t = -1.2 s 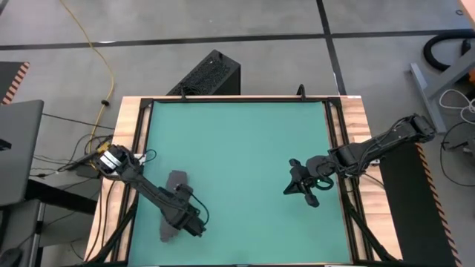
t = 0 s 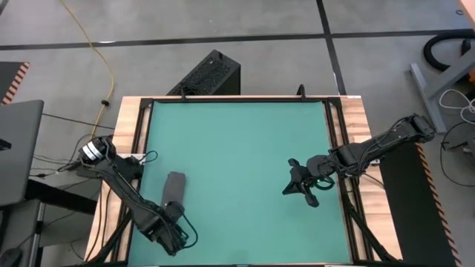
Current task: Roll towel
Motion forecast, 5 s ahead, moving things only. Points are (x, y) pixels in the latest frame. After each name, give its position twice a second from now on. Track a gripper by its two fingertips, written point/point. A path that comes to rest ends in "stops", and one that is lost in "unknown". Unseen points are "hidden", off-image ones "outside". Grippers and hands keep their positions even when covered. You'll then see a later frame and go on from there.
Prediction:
robot's left gripper: (167, 227)/(174, 233) (170, 230)/(176, 237) (167, 223)/(174, 230) (173, 222)/(179, 229) (205, 176)/(210, 184) (199, 148)/(203, 157) (178, 151)/(177, 159) (180, 166)/(177, 175) (182, 177)/(178, 186) (185, 172)/(181, 181) (185, 172)/(181, 181)
robot's right gripper: (283, 194)/(283, 193) (285, 197)/(285, 196) (284, 196)/(284, 195) (284, 196)/(284, 196) (280, 181)/(280, 181) (284, 157)/(284, 157) (287, 153)/(287, 152) (287, 154)/(287, 153) (290, 154)/(290, 153) (287, 157)/(287, 157) (288, 163)/(288, 162)

